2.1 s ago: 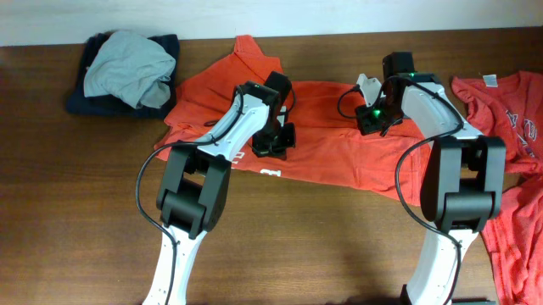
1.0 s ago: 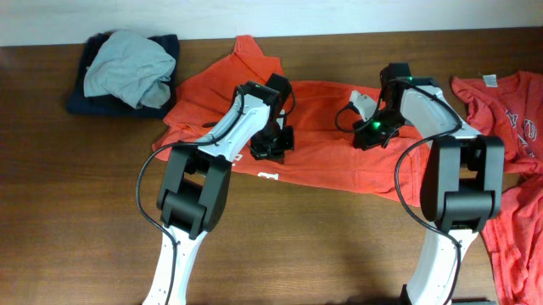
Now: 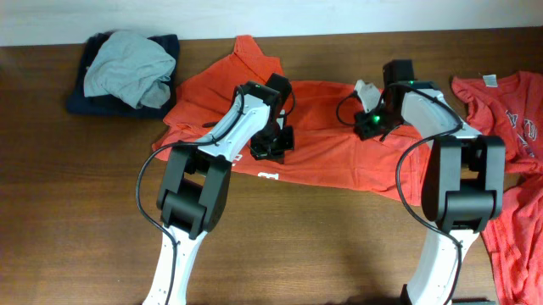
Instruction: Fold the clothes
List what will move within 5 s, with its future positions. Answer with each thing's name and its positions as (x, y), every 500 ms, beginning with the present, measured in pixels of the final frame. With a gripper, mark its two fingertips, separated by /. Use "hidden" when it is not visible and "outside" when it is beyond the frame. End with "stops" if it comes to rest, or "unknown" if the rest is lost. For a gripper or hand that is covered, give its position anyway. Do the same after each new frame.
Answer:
robot's left gripper: (282, 162)/(282, 162) (282, 162)/(282, 162) (282, 162)/(282, 162) (282, 162)/(282, 162) (282, 162)/(282, 162) (282, 162)/(282, 162) (282, 162)/(282, 162) (282, 162)/(282, 162) (282, 162)/(282, 162) (281, 162)/(281, 162) (233, 109)/(241, 109)
robot's right gripper: (357, 129)/(357, 129) (370, 118)/(371, 118) (367, 148)/(368, 148) (365, 144)/(365, 144) (371, 116)/(373, 116) (385, 126)/(385, 126) (398, 152)/(398, 152) (397, 152)/(397, 152) (405, 142)/(406, 142) (410, 116)/(417, 117) (423, 117)/(435, 119)

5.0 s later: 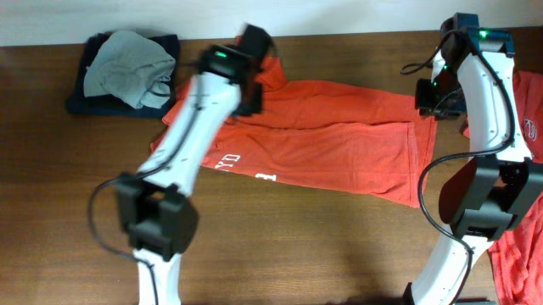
robot's left gripper: (233, 109)/(241, 109) (126, 93)/(154, 87) (116, 85)/(148, 76) (119, 85)/(151, 76) (120, 88)/(156, 78) stops
robot's right gripper: (423, 117)/(435, 119) (436, 138)/(449, 143) (421, 178)/(460, 201) (398, 172)/(431, 183) (413, 123)/(437, 125) (403, 122)/(424, 121) (401, 123)/(417, 122) (401, 121)/(416, 119) (399, 124)/(413, 122) (410, 112)/(414, 112) (410, 117)/(421, 116)

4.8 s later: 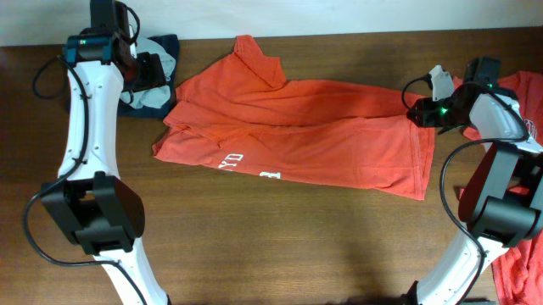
orange t-shirt with white lettering: (294, 130) (294, 130) (294, 130) (294, 130) (294, 130) (296, 130) (314, 130) stops
robot's left gripper: (120, 89)/(157, 79) (120, 89)/(157, 80) (120, 89)/(157, 80) (120, 89)/(157, 80) (120, 89)/(157, 80) (120, 89)/(157, 80) (120, 88)/(157, 78) (137, 106)/(178, 100) (142, 108)/(182, 107) (191, 78)/(225, 81) (214, 101)/(236, 105)
robot's right gripper: (408, 115)/(419, 115) (412, 112)/(425, 111) (410, 115)/(423, 114) (409, 118)/(417, 118) (412, 120)/(413, 120) (424, 131)/(425, 131) (447, 137)/(448, 137) (443, 133)/(475, 141) (456, 146)/(490, 166) (417, 139)/(452, 154) (401, 139)/(436, 150)

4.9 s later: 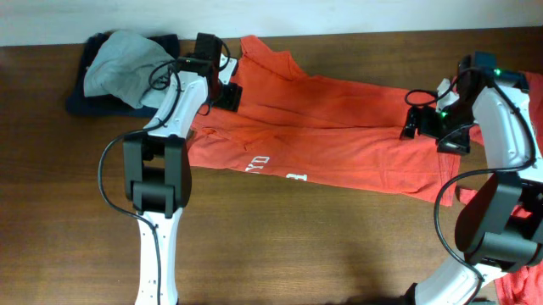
orange t-shirt with white lettering: (319, 130) (307, 134) (304, 135) (301, 137) stops
robot's left gripper: (215, 99)/(238, 103) (199, 127)/(217, 128) (190, 145)/(208, 145) (168, 58)/(211, 51) (210, 42)/(245, 38) (258, 63)/(285, 65) (253, 65)/(274, 66) (251, 69)/(270, 70) (258, 61)/(260, 61) (251, 61)/(266, 62) (257, 69)/(260, 69)

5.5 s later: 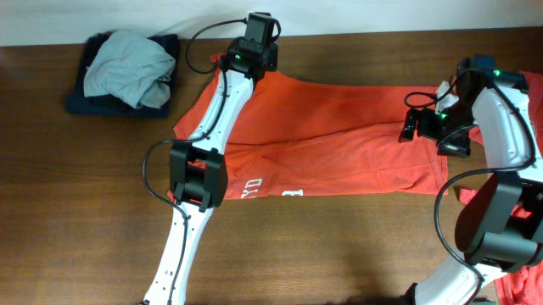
robot's left gripper: (259, 51)/(259, 51) (255, 65)/(257, 65) (246, 91)/(262, 93) (241, 74)/(263, 74) (242, 77)/(263, 77) (252, 82)/(255, 82) (238, 95)/(250, 95) (231, 91)/(250, 90) (235, 87)/(251, 86) (220, 82)/(236, 77) (225, 91)/(240, 86)

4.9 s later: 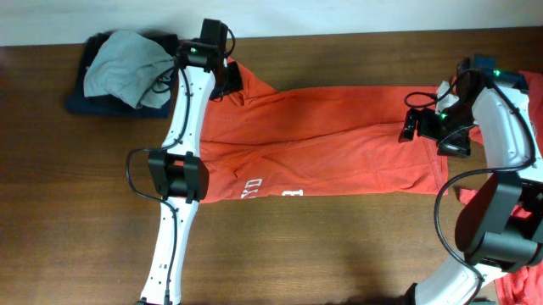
robot's left gripper: (225, 92)/(240, 86) (226, 89)/(240, 83) (226, 90)/(240, 84) (230, 87)/(237, 84) (233, 84)/(236, 82) (237, 83)/(237, 83) stops
robot's right gripper: (400, 140)/(437, 152) (400, 140)/(437, 152) (400, 140)/(437, 152) (400, 140)/(437, 152) (400, 140)/(437, 152) (400, 139)/(437, 151) (408, 103)/(443, 112) (431, 66)/(466, 74) (428, 85)/(458, 93) (425, 89)/(447, 95) (432, 94)/(432, 94)

